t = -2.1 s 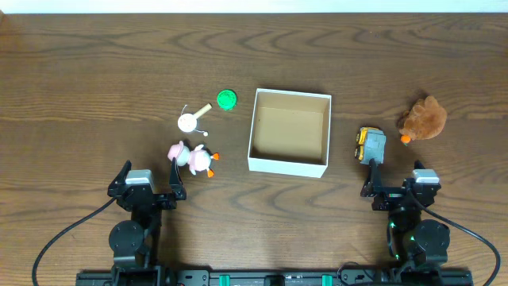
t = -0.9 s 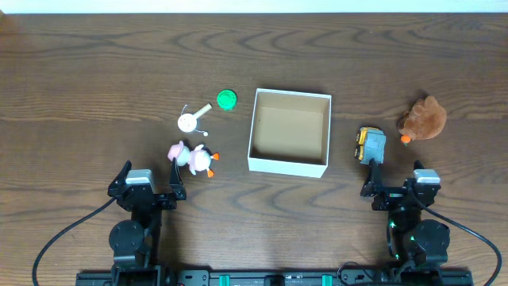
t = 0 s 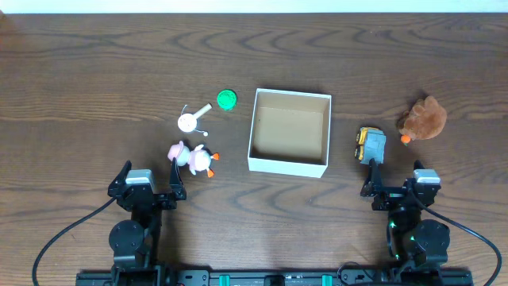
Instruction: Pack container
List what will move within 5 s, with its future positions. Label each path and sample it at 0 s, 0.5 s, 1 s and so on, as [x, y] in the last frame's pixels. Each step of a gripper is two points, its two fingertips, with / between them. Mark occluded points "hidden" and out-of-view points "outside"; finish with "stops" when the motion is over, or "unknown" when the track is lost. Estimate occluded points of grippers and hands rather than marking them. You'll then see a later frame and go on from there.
right gripper: [372, 160]/[418, 161] [372, 160]/[418, 161] [372, 160]/[418, 161] [372, 160]/[418, 161] [373, 161]/[418, 163] [373, 162]/[418, 165] [383, 149]/[432, 153] [377, 134]/[430, 135] [365, 131]/[414, 132] [363, 135]/[403, 135] [361, 138]/[391, 138]

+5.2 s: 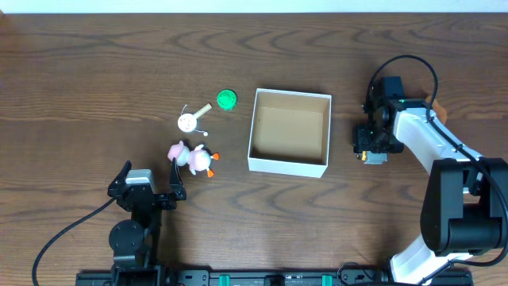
yellow and blue toy truck: [372, 145] [379, 134] [353, 126] [312, 131] [295, 142] [299, 147] [297, 142] hidden hidden hidden hidden
white cardboard box: [290, 132] [290, 132] [290, 132] [290, 132] [290, 135] [290, 141] stops
right gripper: [360, 140]/[386, 140] [366, 132]/[393, 132] [340, 132]/[369, 127] [299, 139]/[327, 131] [282, 149]/[309, 140] [285, 154]/[312, 146] [284, 150]/[311, 141] [285, 148]/[310, 136] [287, 147]/[310, 131] [288, 146]/[308, 127] [285, 145]/[302, 124]

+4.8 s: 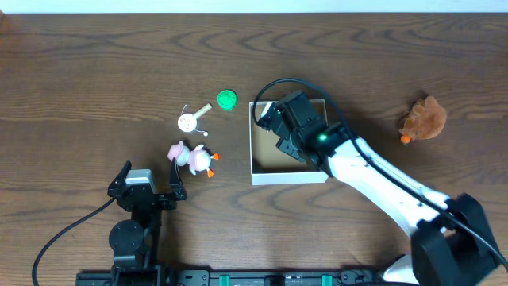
yellow and blue toy truck: hidden hidden hidden [283, 129] [279, 130] [275, 133] stops
right gripper: [287, 145]/[305, 125] [283, 145]/[298, 122] [282, 145]/[295, 122] [280, 144]/[292, 120] [279, 145]/[289, 121] [275, 147]/[283, 123] [274, 155]/[284, 118] [276, 151]/[293, 114] [309, 140]/[343, 115] [375, 126]/[422, 127] [410, 113]/[455, 135]

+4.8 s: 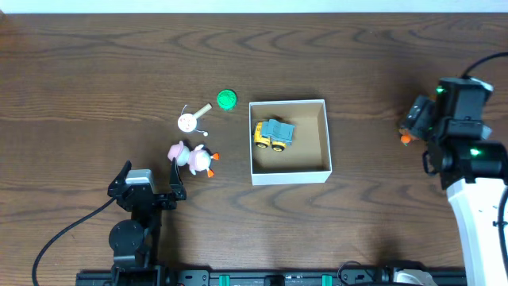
brown plush capybara: [424, 120] [424, 120] [424, 120] [424, 120] [426, 120] [421, 118] [360, 114] [320, 114] [316, 120] [313, 126] [308, 127]
right gripper: [409, 114]/[455, 136] [411, 111]/[455, 133] [398, 108]/[441, 137] [403, 111]/[437, 143] [406, 114]/[431, 136] [405, 119]/[425, 126] [350, 127]/[369, 128] [314, 133]/[332, 130] [309, 135]/[327, 133] [305, 137]/[322, 135] [301, 136]/[318, 134]

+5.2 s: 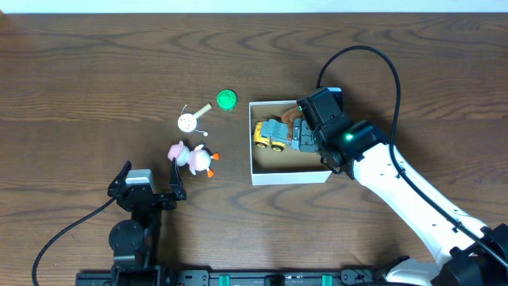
brown plush capybara: [306, 127] [305, 126] [306, 126] [310, 130] [313, 143] [311, 147] [308, 146] stops
right gripper: [299, 135]/[317, 133] [302, 134]/[318, 131] [304, 135]/[320, 131] [309, 138]/[324, 133] [314, 150]/[330, 144] [313, 154]/[328, 146] [309, 153]/[323, 145] [307, 150]/[321, 141] stops

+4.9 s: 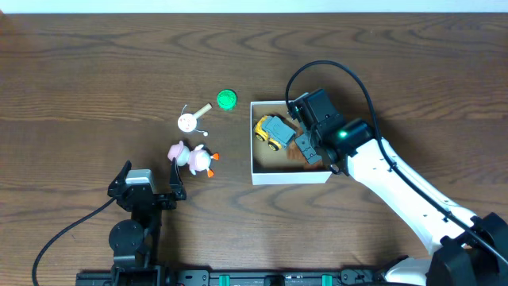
brown plush capybara: [307, 143] [306, 143] [306, 139] [306, 136] stops
right gripper: [304, 147]/[318, 139] [302, 147]/[317, 139] [300, 143]/[317, 134] [298, 139]/[317, 130] [298, 138]/[319, 128] [297, 137]/[320, 126] [296, 136]/[320, 125] [295, 134]/[321, 124] [301, 129]/[333, 118] [343, 117]/[394, 110] [370, 112]/[443, 110]

